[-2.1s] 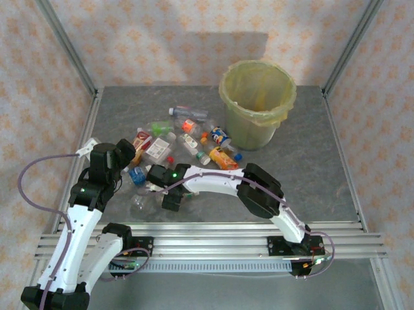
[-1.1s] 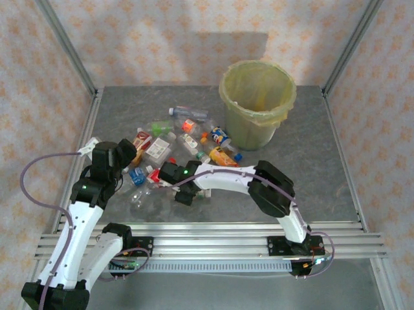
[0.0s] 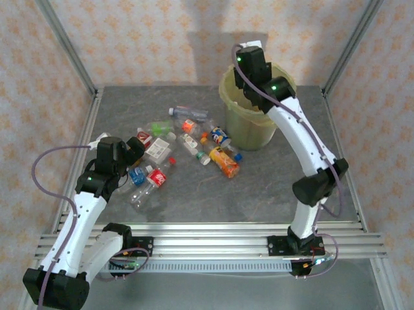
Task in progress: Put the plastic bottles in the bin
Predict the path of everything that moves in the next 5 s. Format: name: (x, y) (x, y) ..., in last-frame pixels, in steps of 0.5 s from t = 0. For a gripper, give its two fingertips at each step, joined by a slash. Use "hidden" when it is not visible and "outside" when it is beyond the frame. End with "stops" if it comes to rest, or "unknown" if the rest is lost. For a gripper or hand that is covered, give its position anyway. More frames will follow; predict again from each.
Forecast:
clear bottle with white label: (257, 97) (259, 100) (260, 104) (259, 108) (251, 107) stops
red-label cola bottle: (151, 183) (151, 183) (151, 183) (151, 183) (151, 183) (151, 183) (152, 183) (156, 183) (166, 182) (173, 172) (183, 152)
robot's left gripper: (118, 160)/(136, 144) (117, 160)/(136, 144) (117, 160)/(136, 144) (117, 160)/(137, 146) (127, 164)/(149, 156) (135, 178)/(157, 178) (137, 183)/(159, 185) (145, 186)/(164, 187) (158, 187)/(173, 189) (167, 179)/(178, 181) (173, 157)/(185, 159)
robot's right gripper: (244, 71)/(261, 68) (253, 81)/(268, 79) (262, 102)/(276, 100) (257, 101)/(280, 98) (258, 86)/(284, 87) (264, 103)/(290, 109) (269, 112)/(294, 122) (270, 112)/(295, 123) (270, 112)/(295, 123) (265, 113)/(290, 123) (248, 108)/(270, 116)

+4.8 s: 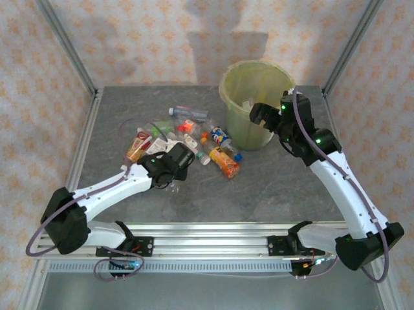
clear bottle with white label: (250, 108) hidden hidden hidden hidden (250, 108) (250, 112) (249, 116) stops
red-label cola bottle: (177, 162) (193, 138) (204, 137) (215, 137) (230, 118) (245, 98) (253, 103) (254, 113) stops
robot's left gripper: (170, 166)/(182, 167) (187, 144)/(198, 147) (207, 140)/(216, 145) (208, 139)/(222, 148) (181, 126)/(205, 134) (153, 133)/(181, 134) (143, 137)/(171, 136) (142, 138)/(170, 136) (142, 139)/(170, 136) (137, 141)/(165, 138) (125, 154)/(151, 151)
robot's right gripper: (257, 110)/(281, 119) (230, 106)/(247, 112) (212, 102)/(224, 105) (216, 103)/(218, 104) (232, 60)/(238, 60) (247, 42)/(254, 41) (249, 77)/(256, 76) (258, 85)/(265, 86) (253, 93)/(260, 94) (251, 94)/(264, 95) (255, 85)/(276, 87)

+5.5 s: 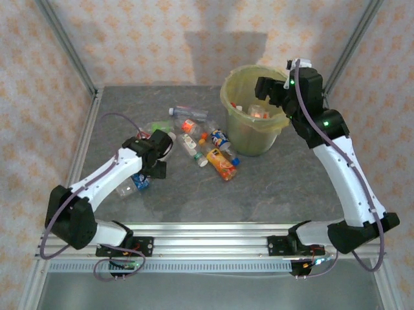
blue-label water bottle with white cap: (135, 183) (135, 184) (139, 184) (144, 183) (151, 183) (158, 182) (163, 180) (174, 153) (200, 131) (214, 122) (216, 120)
robot's left gripper: (132, 171)/(156, 173) (126, 178)/(151, 179) (129, 179)/(153, 178) (142, 181)/(164, 178) (153, 178)/(175, 174) (153, 184)/(174, 178) (157, 183)/(171, 178) (169, 155)/(184, 153) (202, 129)/(213, 136) (216, 119)/(226, 128) (219, 120)/(229, 130)
robot's right gripper: (264, 81)/(292, 86) (265, 84)/(294, 89) (268, 83)/(296, 88) (268, 82)/(297, 88) (267, 84)/(296, 89) (267, 86)/(295, 91) (264, 87)/(292, 92) (252, 92)/(276, 97) (221, 101)/(237, 102) (214, 103)/(226, 103) (214, 103)/(218, 102)

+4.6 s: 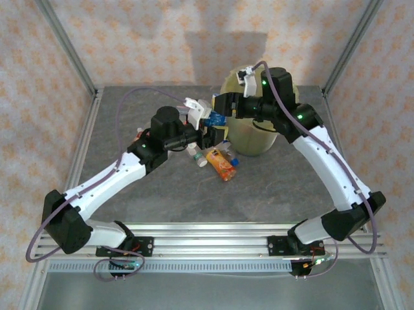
blue-label water bottle with white cap: (216, 120) (216, 120) (238, 91) hidden (242, 107) stops
robot's left gripper: (218, 119)/(227, 128) (218, 119)/(230, 131) (199, 110)/(219, 125) (163, 113)/(190, 117) (150, 119)/(178, 119) (147, 119)/(174, 117) (139, 122)/(166, 119) (124, 139)/(149, 137) (120, 147)/(142, 144) (124, 150)/(145, 146) (118, 150)/(137, 144)
robot's right gripper: (212, 103)/(223, 103) (214, 102)/(218, 102) (236, 72)/(243, 71) (241, 53)/(249, 52) (243, 73)/(250, 74) (237, 85)/(248, 86) (233, 71)/(252, 73) (248, 74)/(276, 77) (256, 83)/(284, 88) stops

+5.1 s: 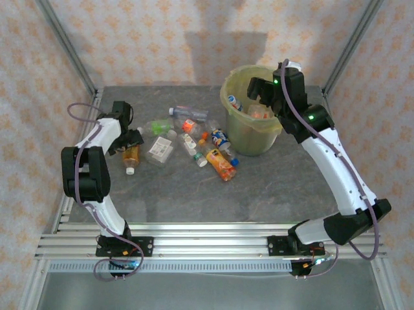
amber tea bottle with red label: (131, 151) (131, 152) (131, 154) (133, 143) (154, 122) (185, 119) (200, 121) (206, 121) (208, 118) (249, 66) (261, 61)
robot's left gripper: (116, 151)/(135, 144) (118, 155)/(136, 147) (123, 156)/(136, 150) (116, 142)/(130, 135) (145, 116)/(161, 114) (183, 111)/(197, 119) (205, 111)/(215, 124) (209, 114)/(217, 127) (203, 108)/(218, 127) (171, 101)/(195, 114) (152, 104)/(180, 109)
robot's right gripper: (257, 83)/(284, 90) (252, 86)/(278, 92) (250, 86)/(277, 93) (243, 90)/(269, 95) (235, 93)/(259, 97) (213, 98)/(233, 98) (201, 111)/(217, 107) (199, 112)/(210, 108) (203, 106)/(214, 103) (244, 54)/(261, 52) (258, 53)/(274, 53)

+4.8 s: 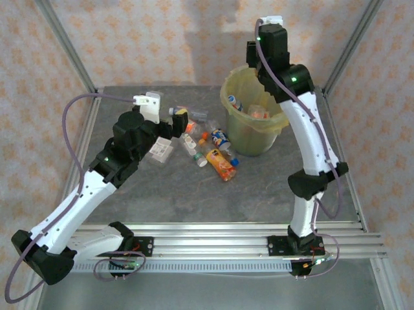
amber tea bottle with red label: (261, 61) hidden hidden hidden hidden (270, 102) stops
robot's left gripper: (156, 103)/(183, 110) (150, 105)/(178, 109) (150, 107)/(178, 111) (149, 108)/(177, 111) (148, 109)/(176, 112) (143, 117)/(170, 116) (138, 135)/(163, 134) (146, 139)/(169, 142) (146, 132)/(167, 127) (149, 139)/(163, 123) (150, 136)/(161, 119)
robot's right gripper: (256, 45)/(273, 45) (262, 61)/(277, 61) (262, 75)/(276, 74) (263, 89)/(276, 88) (261, 92)/(283, 91) (262, 82)/(288, 83) (262, 89)/(290, 92) (265, 96)/(292, 102) (263, 101)/(290, 107) (261, 102)/(288, 108) (256, 104)/(282, 110)

